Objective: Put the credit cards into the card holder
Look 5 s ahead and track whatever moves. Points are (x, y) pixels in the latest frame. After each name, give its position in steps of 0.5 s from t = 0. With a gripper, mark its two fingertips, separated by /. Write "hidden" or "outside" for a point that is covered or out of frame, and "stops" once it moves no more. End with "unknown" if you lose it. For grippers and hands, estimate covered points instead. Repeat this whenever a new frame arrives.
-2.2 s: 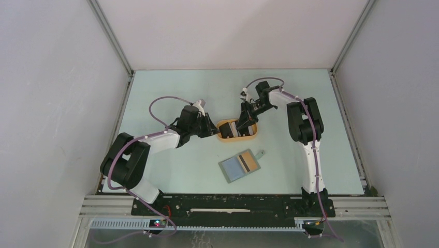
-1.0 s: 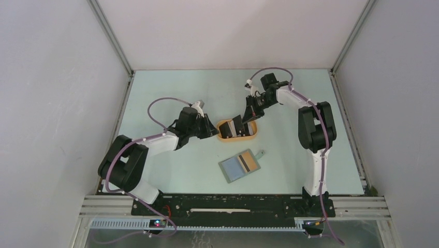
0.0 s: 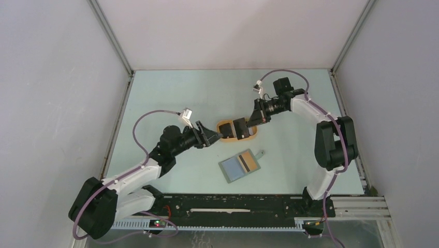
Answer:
black credit card: (241, 128) (238, 134) (235, 139) (234, 139) (234, 140) (236, 142) (239, 145) (245, 157) (246, 161) stops
robot's left gripper: (215, 136)/(222, 135) (226, 143)/(231, 145) (227, 146)/(233, 148) (233, 149)/(235, 149) (236, 149)/(236, 149) (238, 150)/(238, 150) (239, 150)/(239, 150) (230, 155)/(231, 155) (229, 167)/(230, 167) (225, 172)/(226, 172) (227, 170)/(229, 170)
robot's right gripper: (246, 126)/(246, 126) (243, 134)/(243, 134) (240, 136)/(240, 136) (239, 137)/(239, 137) (239, 138)/(239, 138) (239, 135)/(240, 134) (239, 134)/(239, 134) (248, 151)/(248, 151) (247, 149)/(247, 149) (247, 152)/(247, 152) (246, 156)/(246, 156)

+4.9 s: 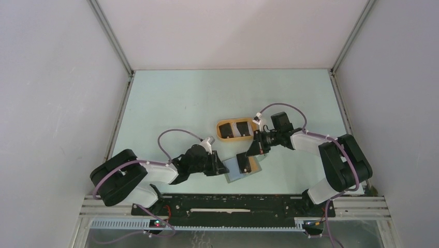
robot's right gripper: (246, 155)/(246, 155) (248, 159)/(248, 159) (247, 163)/(247, 163) (243, 162)/(243, 162) (239, 157)/(239, 157) (238, 157)/(239, 157) (241, 157)/(244, 156) (246, 155)/(246, 155) (245, 156)/(245, 156) (243, 161)/(244, 161) (242, 163)/(242, 163)

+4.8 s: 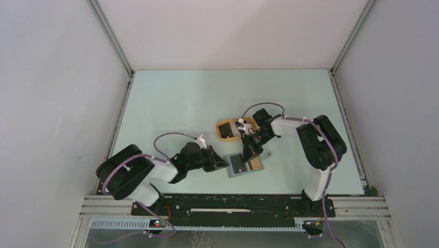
robot's left gripper: (227, 164)/(228, 164) (227, 162)/(229, 161) (228, 163)/(230, 162) (229, 162)/(231, 161) (230, 163)/(232, 162) (231, 163)/(233, 162) (233, 163)/(234, 162) (234, 163)/(235, 162) (236, 162)/(237, 161) (234, 164)/(236, 163) (239, 159)/(241, 158)
robot's right gripper: (242, 163)/(242, 163) (242, 163)/(243, 163) (243, 163)/(243, 163) (242, 164)/(243, 164) (242, 163)/(242, 163) (242, 163)/(242, 163) (242, 163)/(243, 163) (246, 156)/(247, 156) (253, 152)/(255, 152) (256, 151)/(258, 151) (259, 145)/(260, 145)

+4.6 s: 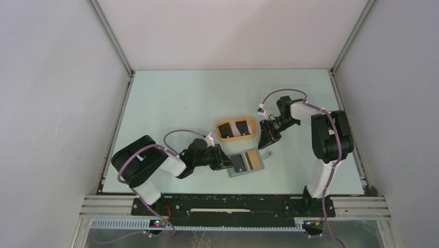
black credit card: (238, 163) (242, 162) (246, 161) (250, 160) stops
robot's left gripper: (234, 165)/(235, 164) (242, 155)/(245, 155) (250, 153)/(253, 153) (224, 123)/(232, 125) (199, 122)/(214, 120) (208, 133)/(219, 129) (212, 131)/(221, 128) (214, 132)/(222, 129) (215, 132)/(222, 130) stops
robot's right gripper: (259, 148)/(260, 148) (259, 144)/(260, 144) (265, 138)/(266, 138) (258, 114)/(262, 111) (241, 116)/(246, 114) (236, 124)/(245, 121) (239, 126)/(249, 125) (237, 126)/(247, 125) (238, 127)/(241, 127) stops

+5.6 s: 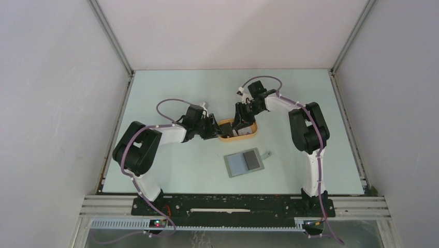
black and grey credit card: (235, 129) (233, 129) (232, 129) (231, 129) (229, 129) (227, 129) (226, 128) stops
robot's right gripper: (232, 129)/(236, 129) (233, 129)/(238, 129) (229, 132)/(233, 133) (229, 129)/(231, 131) (227, 128)/(230, 131) (225, 127)/(228, 130) (223, 126)/(227, 130) (221, 129)/(227, 131) (221, 128)/(226, 130) (221, 127)/(225, 129) (214, 125)/(217, 126)

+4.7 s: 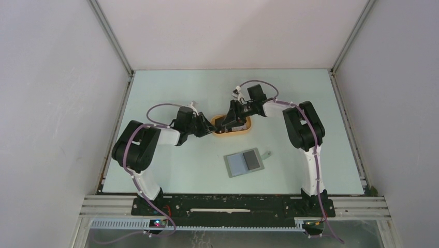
orange oval tray: (231, 125) (236, 129) (242, 133) (239, 132) (234, 133) (231, 134) (230, 132) (230, 131) (230, 130) stops
robot's left gripper: (215, 130)/(218, 129) (225, 133)/(227, 131) (226, 134)/(227, 133) (219, 133)/(221, 132) (216, 135)/(217, 134) (211, 134)/(212, 134) (209, 131)/(209, 131) (208, 130)/(208, 130) (209, 126)/(209, 126) (210, 124)/(210, 124) (210, 124)/(212, 123)
robot's right gripper: (221, 125)/(224, 127) (213, 123)/(216, 124) (218, 122)/(222, 121) (223, 124)/(227, 122) (218, 127)/(225, 129) (213, 127)/(219, 131) (214, 127)/(220, 130) (220, 127)/(225, 130) (221, 126)/(226, 130) (217, 121)/(222, 126) (217, 123)/(221, 126)

